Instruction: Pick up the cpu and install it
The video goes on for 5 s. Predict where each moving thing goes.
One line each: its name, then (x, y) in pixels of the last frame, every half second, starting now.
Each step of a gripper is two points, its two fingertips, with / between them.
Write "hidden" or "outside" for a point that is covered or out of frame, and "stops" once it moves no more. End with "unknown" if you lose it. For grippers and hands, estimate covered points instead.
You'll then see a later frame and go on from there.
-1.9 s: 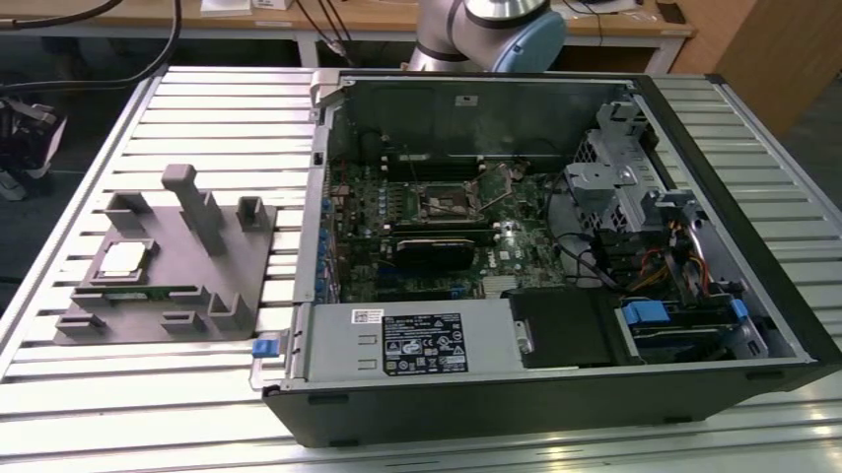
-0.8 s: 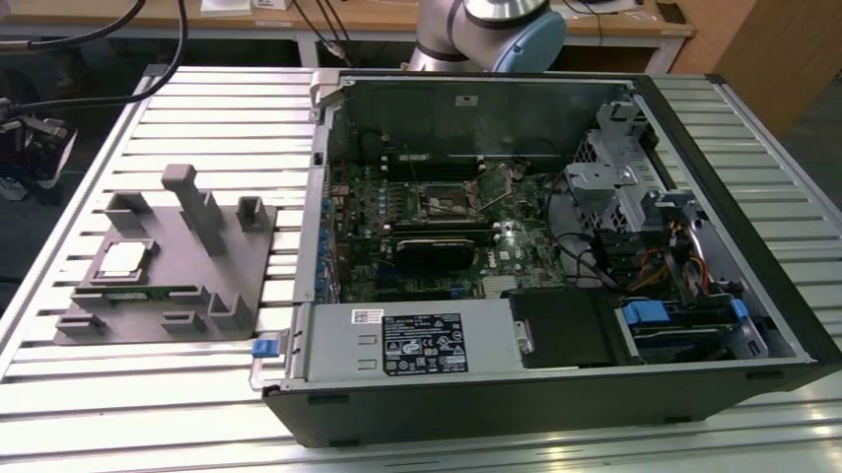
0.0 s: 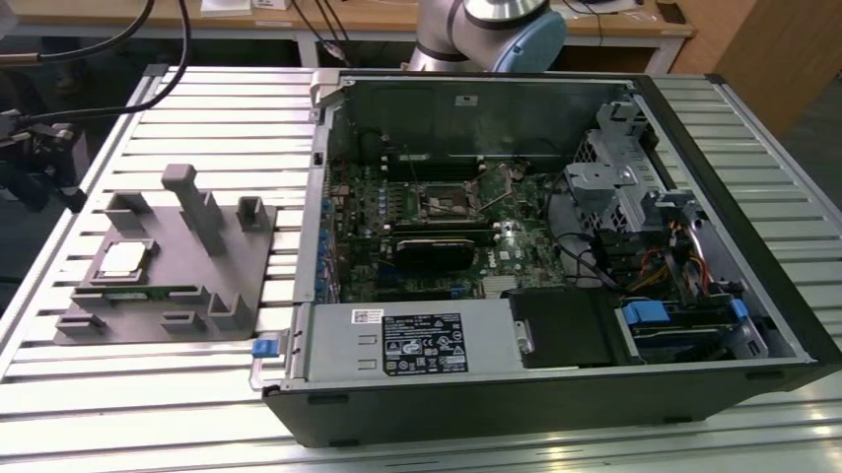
gripper: (99, 225)/(66, 225) (109, 229)/(60, 229) (115, 232)/(59, 232) (119, 235)/(64, 236) (123, 237)/(68, 238) (125, 240)/(71, 241) (127, 242)/(73, 243) (129, 243)/(76, 244) (131, 245)/(78, 246) (133, 246)/(80, 248) (136, 250)/(84, 252)

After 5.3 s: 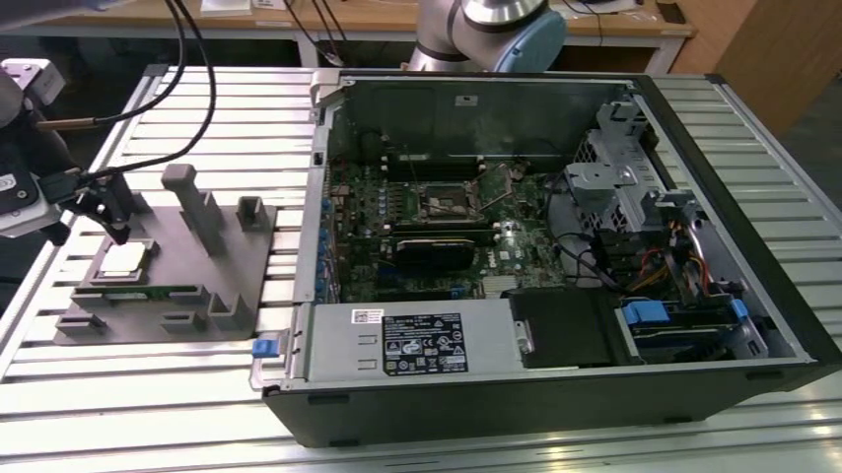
gripper: (139, 252)/(86, 254) (142, 254)/(90, 256) (144, 257)/(92, 258) (145, 258)/(94, 260) (146, 259)/(95, 261) (148, 261)/(97, 262) (149, 262)/(98, 264) (151, 264)/(101, 265) (154, 266)/(105, 267) stops

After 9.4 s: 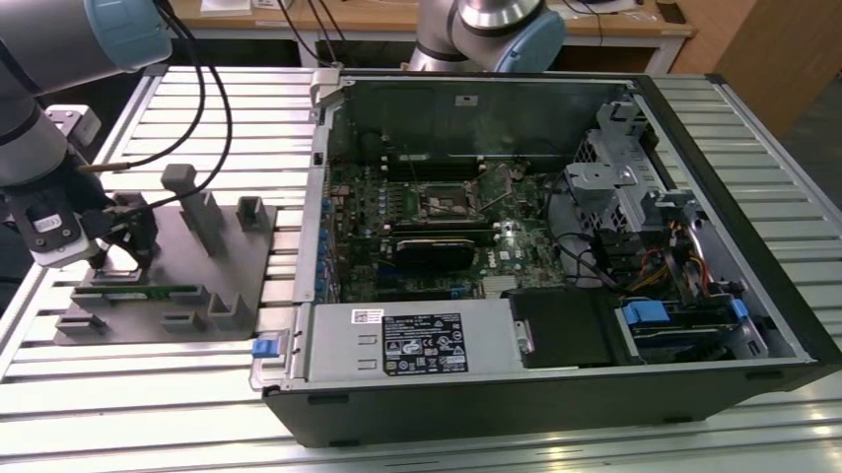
silver square CPU: (124, 259) (124, 259) (124, 258) (123, 257) (122, 256) (121, 255) (118, 251) (116, 248) (113, 246) stops
gripper: (160, 272)/(120, 273) (160, 272)/(121, 273) (158, 272)/(123, 273) (157, 272)/(122, 273) (156, 271)/(121, 271) (154, 268)/(119, 269) (152, 266)/(117, 267) (150, 263)/(114, 264) (149, 262)/(113, 262) stops

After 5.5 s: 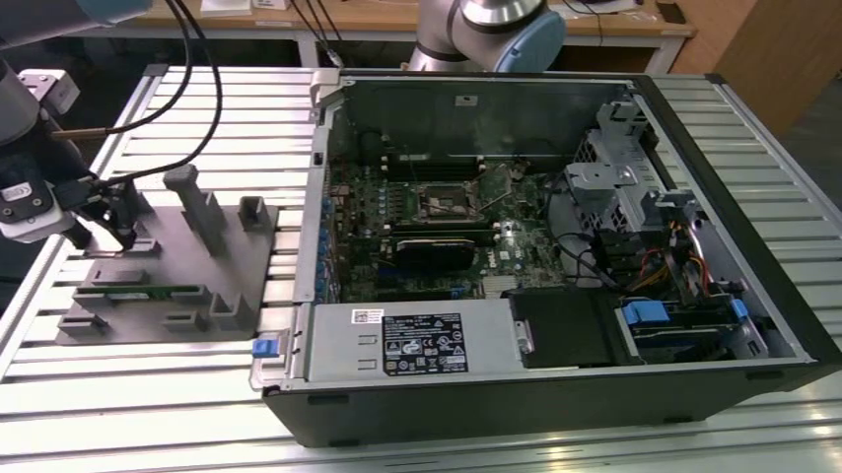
silver square CPU: (107, 238) (104, 235) (102, 232) (100, 230) (99, 228) (97, 226) stops
gripper: (144, 255)/(107, 256) (142, 253)/(105, 253) (140, 250)/(102, 251) (139, 248)/(101, 249) (137, 246)/(99, 247) (136, 245)/(99, 245) stops

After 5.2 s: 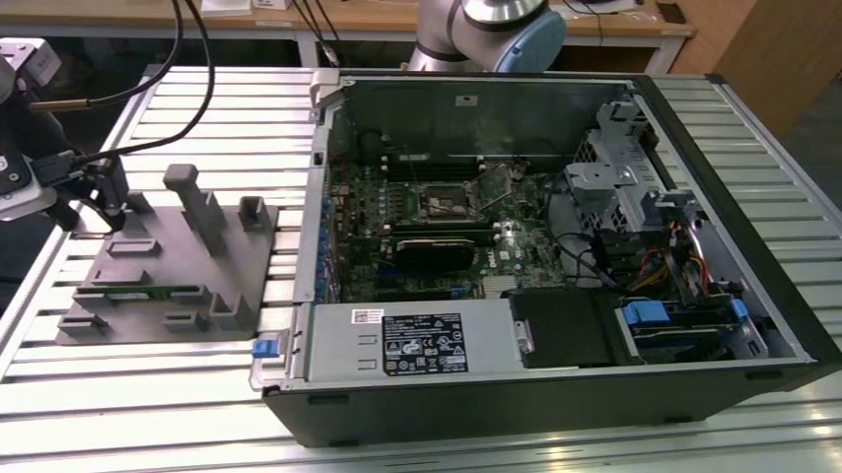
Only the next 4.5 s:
silver square CPU: (93, 221) (93, 219) (91, 217) (88, 212) (85, 208) (83, 205) (81, 203) (79, 201) stops
gripper: (134, 239)/(95, 240) (133, 238)/(94, 238) (131, 235)/(92, 236) (128, 232)/(89, 232) (126, 228)/(87, 229) (124, 225)/(84, 226) (122, 223)/(82, 224) (121, 221)/(81, 221) stops

